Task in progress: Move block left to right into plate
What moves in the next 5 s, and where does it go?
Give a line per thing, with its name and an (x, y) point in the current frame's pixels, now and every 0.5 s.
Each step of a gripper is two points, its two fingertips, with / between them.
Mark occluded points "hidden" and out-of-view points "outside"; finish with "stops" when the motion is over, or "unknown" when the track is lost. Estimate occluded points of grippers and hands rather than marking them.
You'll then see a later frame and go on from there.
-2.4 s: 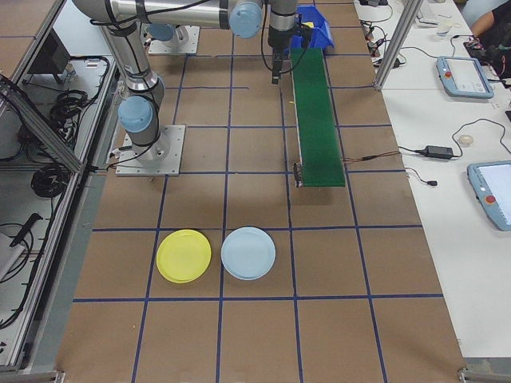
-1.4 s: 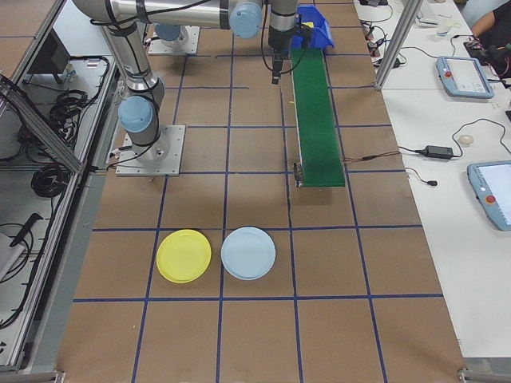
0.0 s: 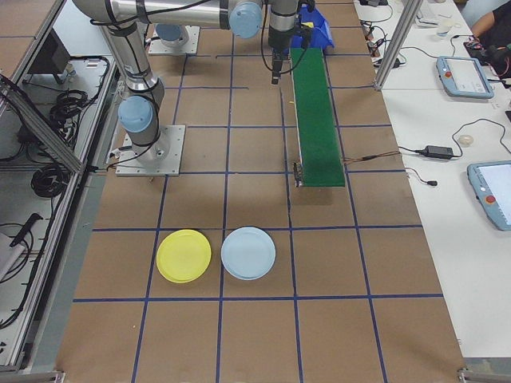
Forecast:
yellow block: (307, 28) hidden hidden hidden hidden hidden hidden hidden hidden (305, 25) (303, 18)
left gripper: (275, 84)/(275, 77) (274, 84)/(275, 77) (274, 83)/(275, 77) (274, 83)/(275, 77) (274, 84)/(275, 77) (291, 89)/(291, 82) (308, 94)/(308, 87) (316, 98)/(315, 90) (320, 100)/(319, 93) stops
right gripper: (311, 12)/(309, 8) (309, 16)/(308, 11) (308, 19)/(307, 15) (307, 25)/(307, 20) (309, 46)/(309, 39) (310, 34)/(310, 27) (312, 21)/(312, 15) (311, 21)/(311, 15) (309, 25)/(309, 20) (307, 25)/(307, 19) (304, 18)/(304, 13)

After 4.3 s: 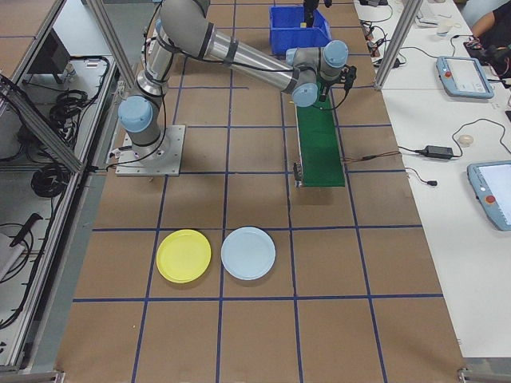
purple block: hidden hidden hidden hidden hidden hidden hidden (312, 107) (291, 171) (271, 220) (255, 247)
yellow block: (307, 28) (304, 21) (301, 14) (299, 10) (301, 22) hidden hidden hidden hidden (308, 61) (309, 66)
left gripper: (322, 101)/(321, 94) (319, 101)/(319, 94) (316, 101)/(317, 94) (313, 101)/(315, 94) (314, 101)/(315, 94) (315, 103)/(316, 96) (317, 105)/(316, 97) (316, 116)/(314, 107) (298, 180)/(294, 171) (280, 230)/(274, 219) (260, 259)/(257, 247)
right gripper: (308, 28)/(308, 22) (305, 21)/(305, 16) (302, 15)/(302, 9) (300, 11)/(300, 5) (302, 23)/(302, 17) (303, 28)/(303, 21) (305, 32)/(305, 26) (307, 36)/(307, 30) outside outside outside

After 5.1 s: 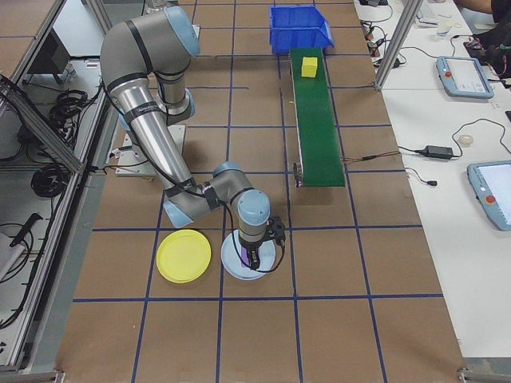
yellow block: (309, 67) (310, 72) (311, 75) hidden hidden (314, 96) (314, 99) (314, 104) (314, 109) (307, 131) (298, 158)
left gripper: (254, 267)/(252, 255) (277, 223)/(277, 213) (297, 178)/(299, 170) (310, 135)/(310, 127) (316, 127)/(316, 118) (321, 123)/(320, 115) (323, 122)/(322, 113) (322, 121)/(322, 113) (319, 121)/(319, 112) (312, 141)/(313, 131) (304, 168)/(304, 158)

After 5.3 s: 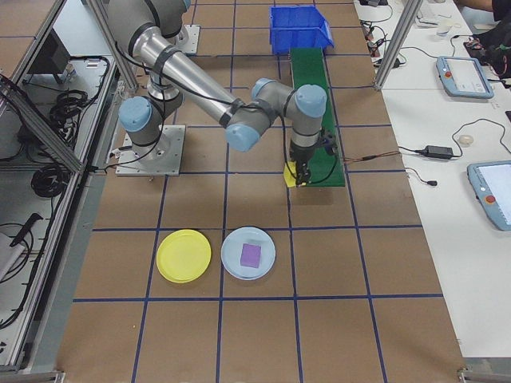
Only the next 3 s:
yellow block: (293, 174) (219, 222) (187, 245) (186, 249) stops
left gripper: (299, 184)/(299, 174) (223, 234)/(224, 223) (191, 258)/(193, 246) (192, 263)/(194, 250) (210, 231)/(212, 219) (241, 172)/(241, 162) (271, 113)/(271, 105)

